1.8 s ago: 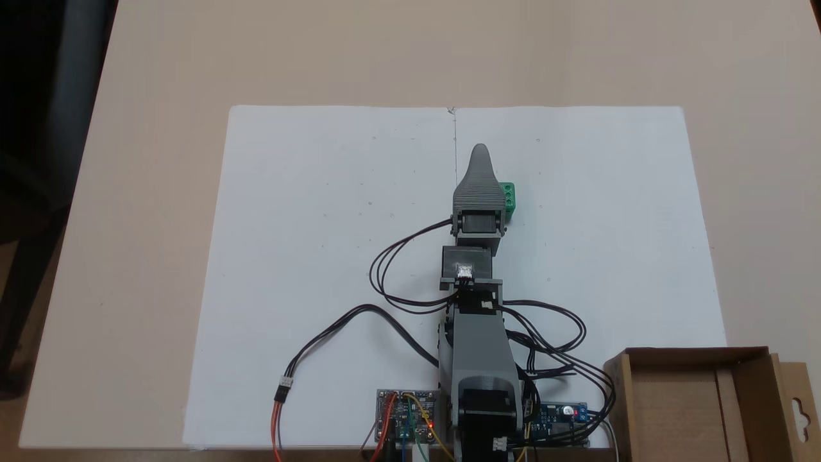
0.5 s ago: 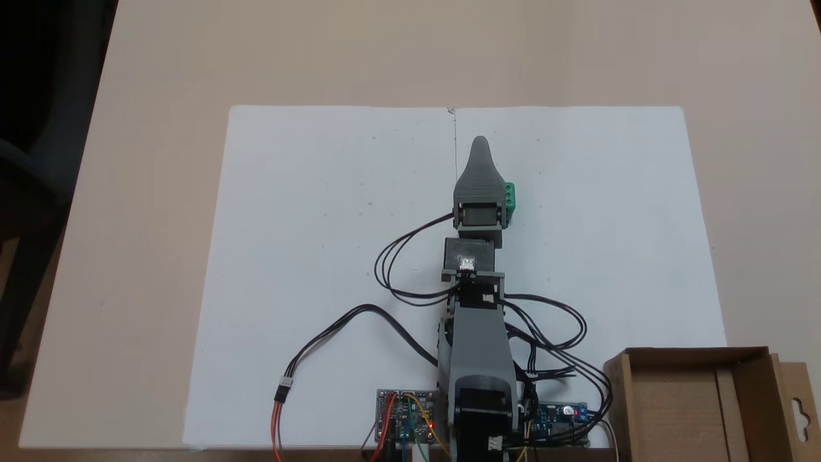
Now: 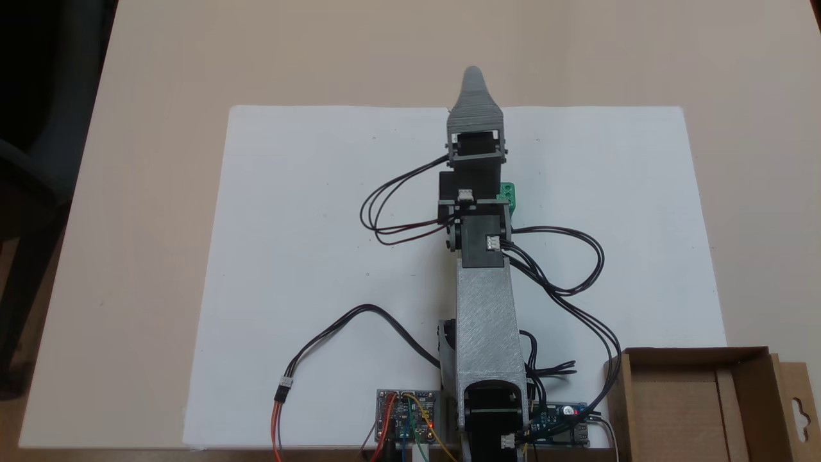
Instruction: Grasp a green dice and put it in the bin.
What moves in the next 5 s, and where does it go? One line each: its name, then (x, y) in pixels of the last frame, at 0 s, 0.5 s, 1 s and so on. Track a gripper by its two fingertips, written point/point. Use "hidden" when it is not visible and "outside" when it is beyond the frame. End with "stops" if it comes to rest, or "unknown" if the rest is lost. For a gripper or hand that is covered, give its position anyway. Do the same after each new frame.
gripper: (479, 34)/(466, 66) (468, 65)/(462, 115) (488, 95)/(478, 146) (544, 102)/(518, 146) (556, 115)/(526, 155) (552, 120)/(524, 158) (550, 111)/(523, 149) (538, 128)/(513, 164) (528, 128)/(505, 165) (526, 133)/(504, 168) (525, 138)/(504, 171)

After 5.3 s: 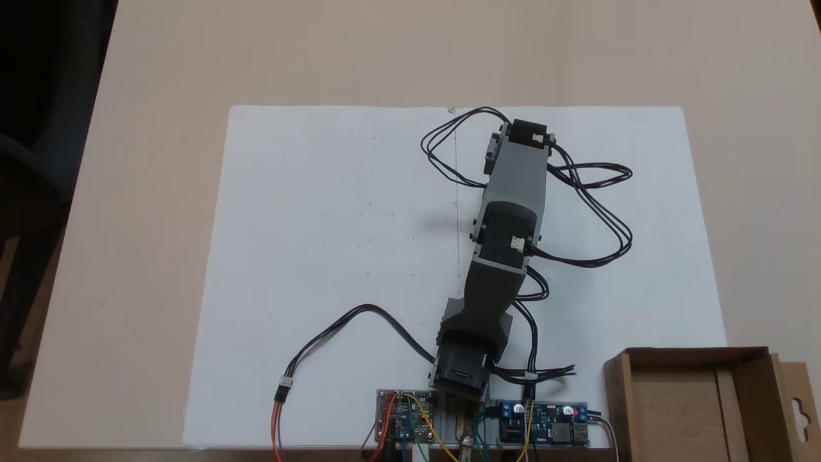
green dice: hidden hidden hidden hidden hidden hidden hidden (682, 440) (684, 449) (686, 457) (686, 457)
gripper: (524, 141)/(505, 173) (508, 155)/(500, 174) (502, 153)/(496, 173) (575, 101)/(563, 123) (709, 185)/(684, 200) (786, 341)/(752, 337) (786, 393)/(753, 381) outside/(761, 384) outside/(787, 250) (664, 27)/(630, 78) outside/(490, 47)

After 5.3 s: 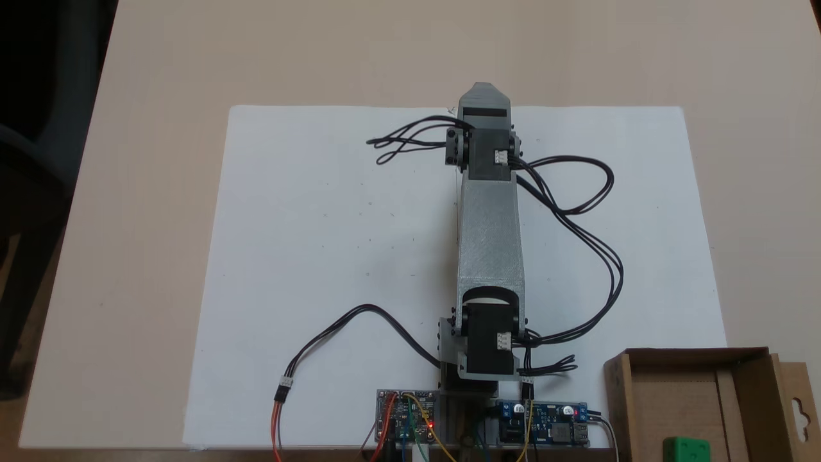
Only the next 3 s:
gripper: (478, 41)/(473, 89) (498, 7)/(490, 50) (494, 21)/(485, 54) (484, 94)/(476, 120) (487, 139)/(480, 157) (476, 144)/(468, 151) (476, 144)/(468, 151)

